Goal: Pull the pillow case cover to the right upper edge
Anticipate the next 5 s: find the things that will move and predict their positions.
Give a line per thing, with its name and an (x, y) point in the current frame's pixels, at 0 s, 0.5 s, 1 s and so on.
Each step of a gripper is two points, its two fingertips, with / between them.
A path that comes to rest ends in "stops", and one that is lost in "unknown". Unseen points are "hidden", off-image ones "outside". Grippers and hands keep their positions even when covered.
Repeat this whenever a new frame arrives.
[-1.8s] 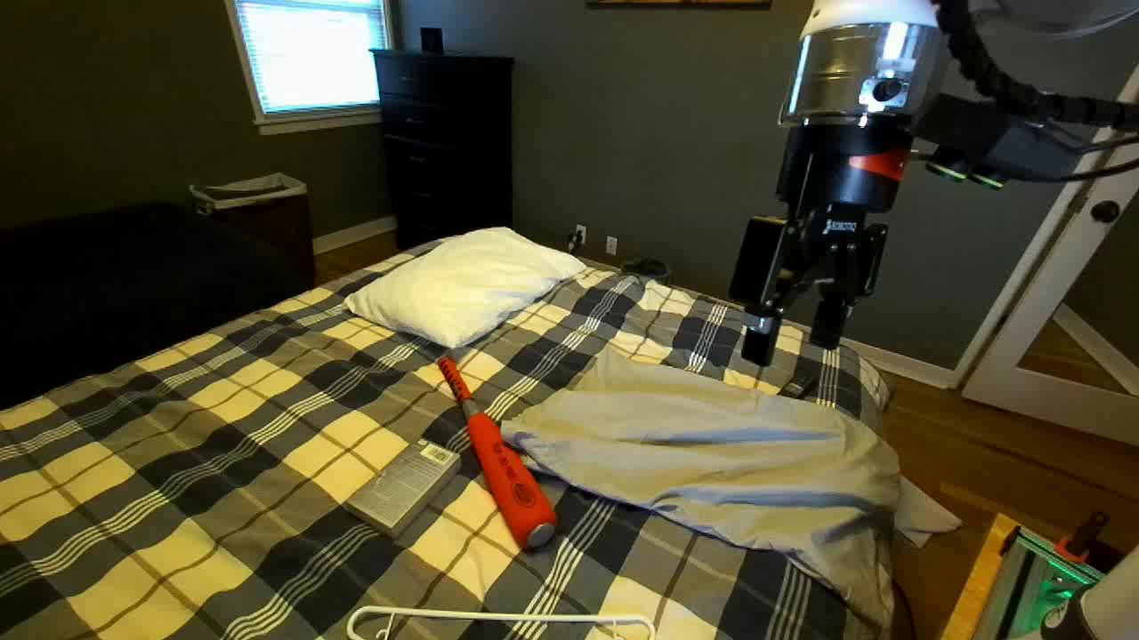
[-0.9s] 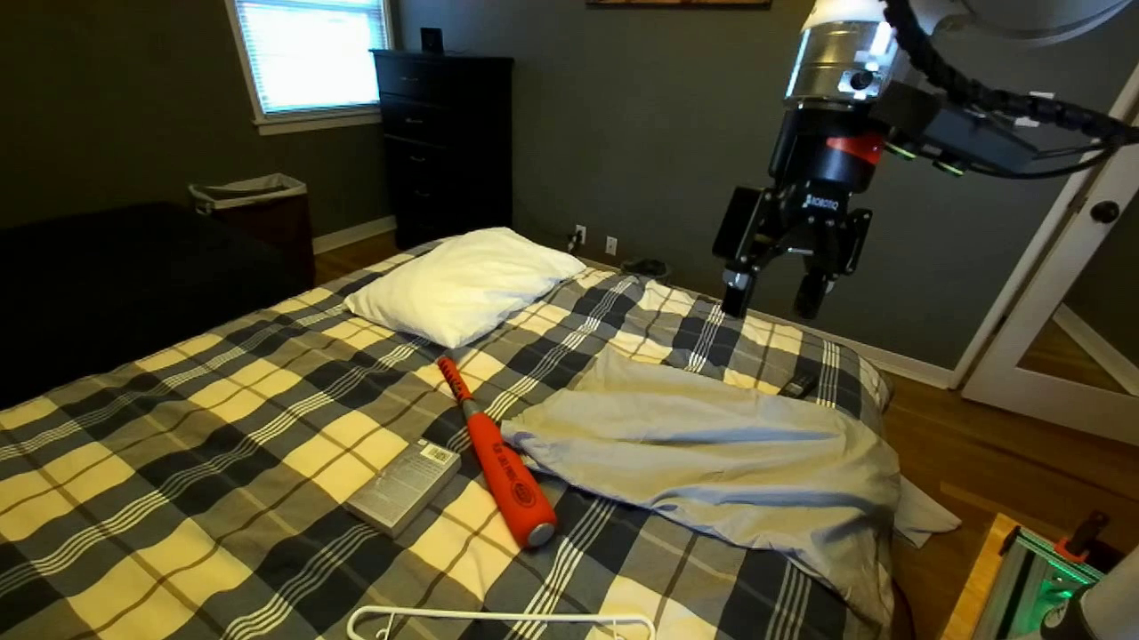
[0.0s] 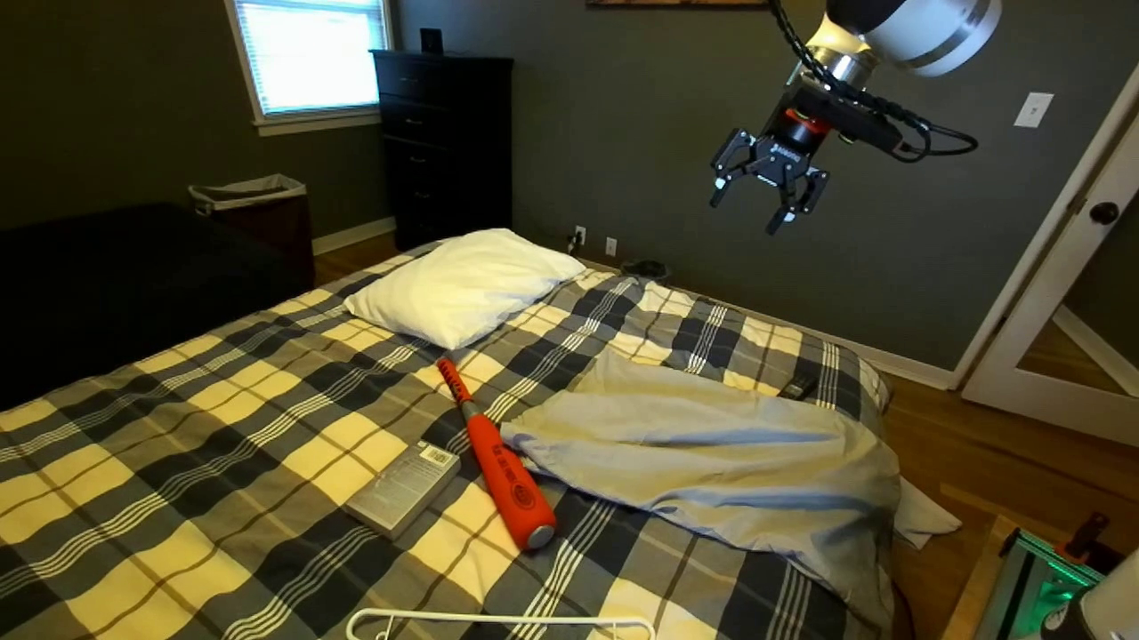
gripper: (768, 232)/(716, 208) (771, 233)/(718, 212) (781, 267)/(731, 268) (779, 287)/(734, 298) (778, 282)/(733, 293) (756, 282)/(718, 297) (716, 286)/(690, 303) (702, 284)/(681, 301) (670, 284)/(655, 304) (621, 327)/(611, 345) (612, 324)/(601, 342)

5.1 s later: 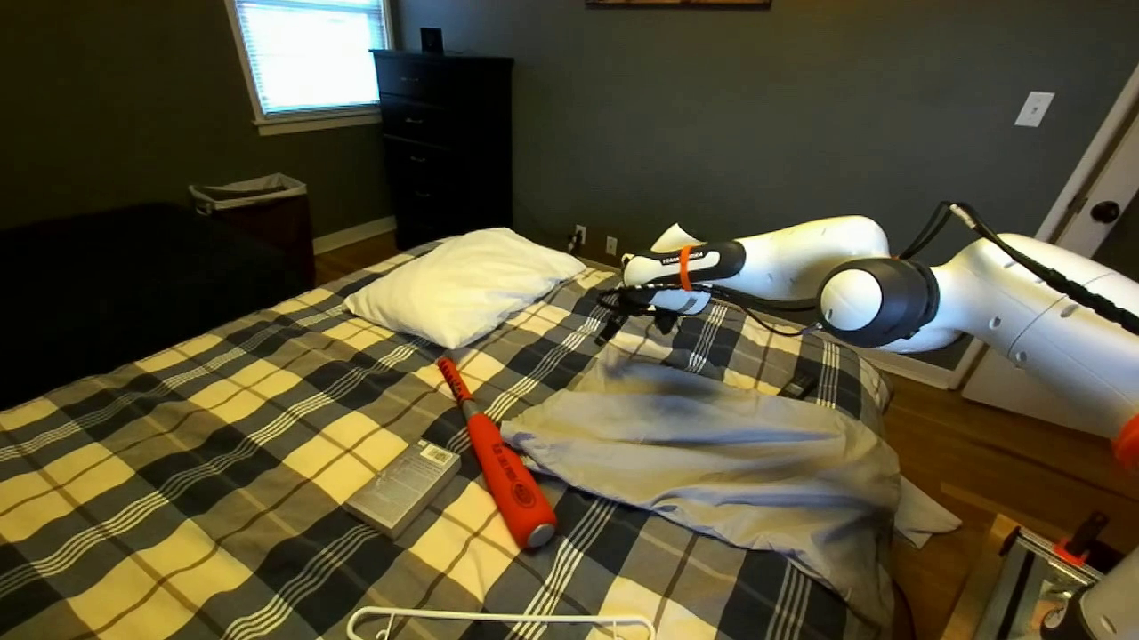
gripper: (611, 326)/(599, 344) (614, 331)/(600, 347) (616, 342)/(600, 355) (618, 351)/(603, 360) (611, 362)/(605, 365) (621, 340)/(610, 348) (630, 340)/(616, 353) (626, 350)/(614, 360) (620, 360)/(613, 365) (612, 364)/(611, 364) (614, 331)/(614, 331)

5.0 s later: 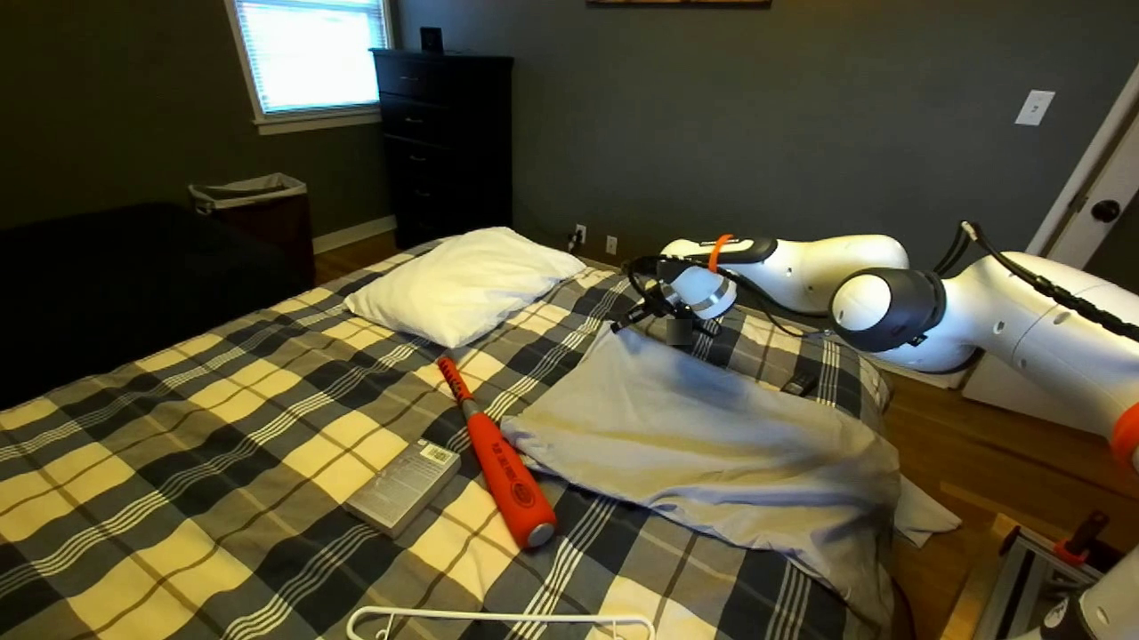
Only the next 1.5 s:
gripper: (614, 331)/(614, 331) (616, 297)/(616, 297) (633, 281)/(626, 281) (638, 306)/(617, 309)

